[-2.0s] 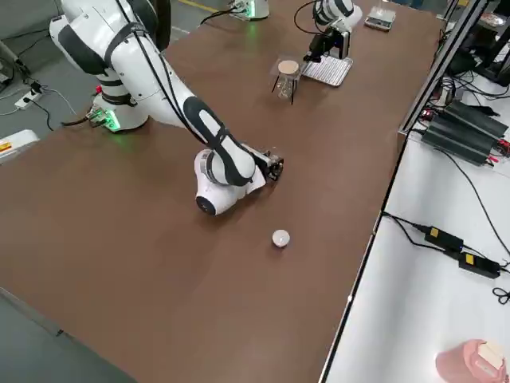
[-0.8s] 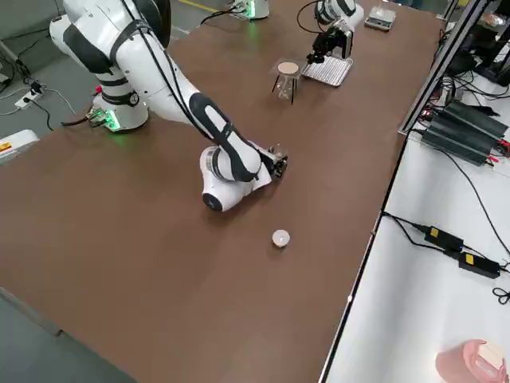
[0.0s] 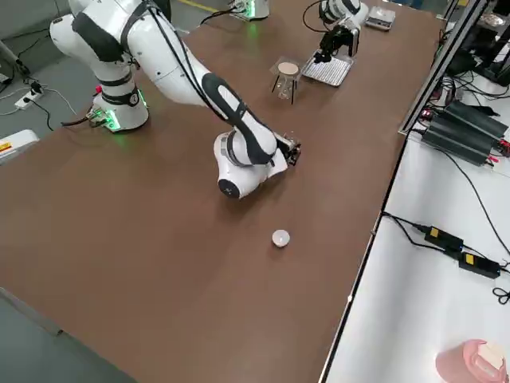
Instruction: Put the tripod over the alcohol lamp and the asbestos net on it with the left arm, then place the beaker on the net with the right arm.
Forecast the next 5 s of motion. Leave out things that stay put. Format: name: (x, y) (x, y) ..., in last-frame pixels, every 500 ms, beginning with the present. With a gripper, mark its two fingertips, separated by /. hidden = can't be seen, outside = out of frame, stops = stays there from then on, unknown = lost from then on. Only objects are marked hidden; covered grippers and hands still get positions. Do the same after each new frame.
clear glass beaker: (289, 148) (303, 120) (317, 92) (316, 70) (310, 60) (301, 53) (297, 52) (294, 52) (291, 54) (288, 56) (289, 58)
left gripper: (285, 137)/(300, 146) (298, 111)/(313, 120) (312, 85)/(327, 95) (312, 65)/(326, 74) (305, 56)/(319, 63) (297, 49)/(310, 56) (292, 47)/(306, 54) (289, 46)/(303, 53) (286, 48)/(300, 54) stops
right gripper: (315, 61)/(324, 62) (333, 51)/(339, 53) (351, 41)/(355, 43) (355, 23)/(359, 26) outside outside outside outside outside outside outside

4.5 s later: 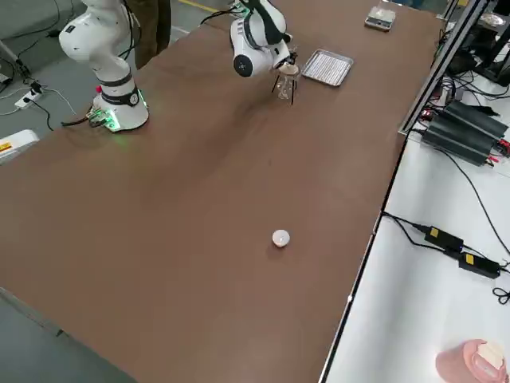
left gripper: (284, 49)/(296, 55) (284, 51)/(297, 56) (284, 52)/(298, 58) (284, 52)/(299, 59) (282, 52)/(300, 60) (282, 51)/(302, 61) (283, 53)/(303, 63) (284, 55)/(305, 65) (292, 61)/(311, 72) (305, 70)/(319, 81) (317, 79)/(328, 91)

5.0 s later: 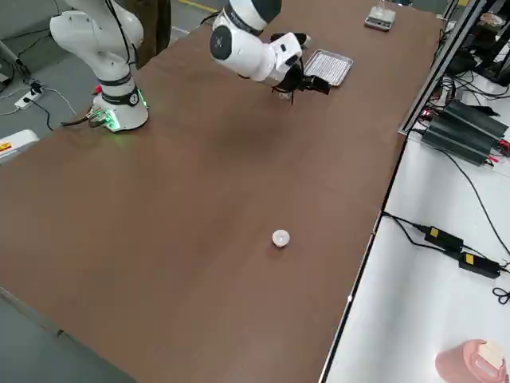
left gripper: (317, 79)/(328, 91) (331, 95)/(335, 108) (344, 111)/(342, 125) (342, 94)/(329, 119) (339, 83)/(324, 109) (337, 73)/(321, 99) (322, 58)/(305, 80) (307, 43)/(288, 60) (300, 40)/(281, 55) (299, 43)/(280, 58) (298, 46)/(280, 61)

